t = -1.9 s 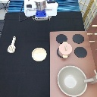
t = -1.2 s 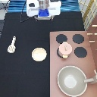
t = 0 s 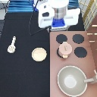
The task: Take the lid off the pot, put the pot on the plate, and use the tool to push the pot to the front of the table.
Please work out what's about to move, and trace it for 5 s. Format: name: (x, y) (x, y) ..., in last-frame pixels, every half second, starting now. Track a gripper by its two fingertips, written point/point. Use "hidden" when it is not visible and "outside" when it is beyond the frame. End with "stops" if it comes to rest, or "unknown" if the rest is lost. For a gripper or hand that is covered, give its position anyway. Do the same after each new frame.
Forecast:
pink pot lid: (65, 48) (65, 48) (65, 48) (65, 48) (65, 48) (65, 48) (65, 47) (67, 39) (68, 32) (66, 30) (63, 34)
gripper: (51, 32)/(64, 30) (59, 40)/(73, 39) (62, 46)/(74, 44) (60, 49)/(72, 48) (61, 50)/(70, 50) (64, 50)/(67, 50) (65, 48)/(67, 48) (67, 40)/(68, 40) (66, 32)/(67, 32) (64, 31)/(65, 30) (63, 34)/(64, 34)

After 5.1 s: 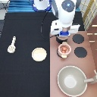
pink pot lid: (63, 35) (62, 37) (61, 38) (61, 39) (61, 39) (61, 39) hidden (61, 39) (61, 39) hidden hidden
gripper: (63, 35)/(64, 35) (61, 38)/(62, 38) (60, 38)/(64, 37) (58, 35)/(68, 34) (57, 35)/(69, 34) (55, 40)/(66, 40) (52, 48)/(63, 48) (52, 49)/(62, 49) (52, 49)/(61, 50) (55, 49)/(58, 50) (56, 49)/(57, 50)

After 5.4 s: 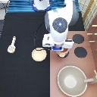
pink pot with cream handles: (63, 49) (62, 45) (56, 42) (45, 43) (38, 47) (35, 52) (38, 52) (39, 53) stops
gripper: (56, 48)/(58, 48) (55, 43)/(56, 44) (48, 41)/(50, 41) (38, 42)/(39, 42) (28, 45)/(30, 45) (28, 50)/(30, 50) (31, 52)/(33, 52) (33, 52)/(34, 52) (32, 53)/(34, 53) (33, 53)/(34, 53) (31, 53)/(35, 53)

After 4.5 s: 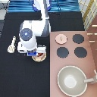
gripper: (33, 53)/(34, 53) (31, 53)/(35, 53) (25, 48)/(35, 48) (17, 44)/(28, 45) (9, 41)/(21, 41) (7, 36)/(19, 36) (7, 33)/(17, 34) (5, 34)/(15, 35) (7, 39)/(17, 39) (9, 41)/(18, 41) (8, 41)/(16, 41)

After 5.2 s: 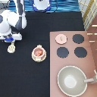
pink pot with cream handles: (39, 54) (39, 54) (39, 54) (39, 54) (39, 54) (39, 54) (39, 54) (39, 54) (39, 54) (39, 56) (38, 60)
round cream plate: (39, 55) (39, 55) (39, 55) (39, 55) (39, 55) (39, 55) (39, 55) (39, 55) (39, 55) (39, 57) (38, 61)
cream slotted spatula: (12, 45) (11, 45) (10, 44) (14, 39) (23, 38) (32, 38) (37, 37) (39, 35) (40, 36) (39, 39) (38, 43)
gripper: (9, 41)/(15, 41) (11, 41)/(13, 41) (10, 40)/(12, 40) (13, 33)/(15, 33) (22, 33)/(24, 33) (31, 34)/(33, 34) (37, 32)/(39, 31) (38, 29)/(40, 29) (39, 31)/(41, 31) (38, 35)/(40, 35) (37, 39)/(39, 39)

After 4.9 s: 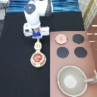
pink pot with cream handles: (38, 59) (37, 64) (37, 70) (37, 76) (36, 81) (36, 83) (36, 83) (35, 85) (35, 87) (35, 88) (34, 90)
round cream plate: (38, 60) (38, 65) (38, 71) (37, 76) (37, 81) (37, 83) (37, 83) (37, 85) (36, 86) (36, 87) (36, 89)
cream slotted spatula: (38, 42) (38, 47) (37, 52) (37, 57) (36, 62) (38, 61) (40, 57) (38, 63) (36, 68) (36, 67) (36, 66)
gripper: (37, 38)/(39, 38) (37, 43)/(39, 43) (36, 48)/(38, 48) (36, 52)/(38, 52) (36, 57)/(38, 56) (37, 54)/(39, 54) (40, 51)/(42, 51) (37, 58)/(40, 57) (35, 63)/(37, 63) (34, 66)/(36, 66) (34, 63)/(37, 63)

